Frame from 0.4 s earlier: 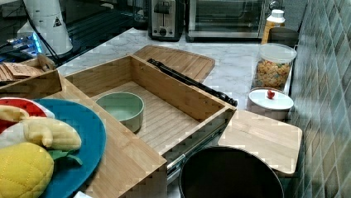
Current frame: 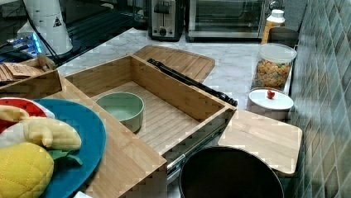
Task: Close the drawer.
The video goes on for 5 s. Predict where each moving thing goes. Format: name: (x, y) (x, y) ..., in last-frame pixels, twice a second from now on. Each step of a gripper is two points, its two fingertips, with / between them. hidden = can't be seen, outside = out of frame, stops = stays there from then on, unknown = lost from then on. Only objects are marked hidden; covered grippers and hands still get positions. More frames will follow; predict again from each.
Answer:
wooden drawer with black handle: (149, 110) (149, 110) (149, 110) (149, 110) (149, 111) (148, 111) (148, 111) (145, 113) (133, 119) (118, 126) (101, 135)
green bowl: (120, 112) (120, 112) (120, 112) (120, 112) (119, 112) (119, 113) (118, 113) (115, 114) (101, 121) hidden hidden
black robot gripper: outside outside outside (206, 66)/(209, 67) (207, 75)/(211, 76) (203, 79)/(206, 80) (199, 83)/(202, 85) (193, 87)/(197, 89) (181, 92)/(185, 93) (167, 99)/(171, 101) (152, 107)/(156, 109)

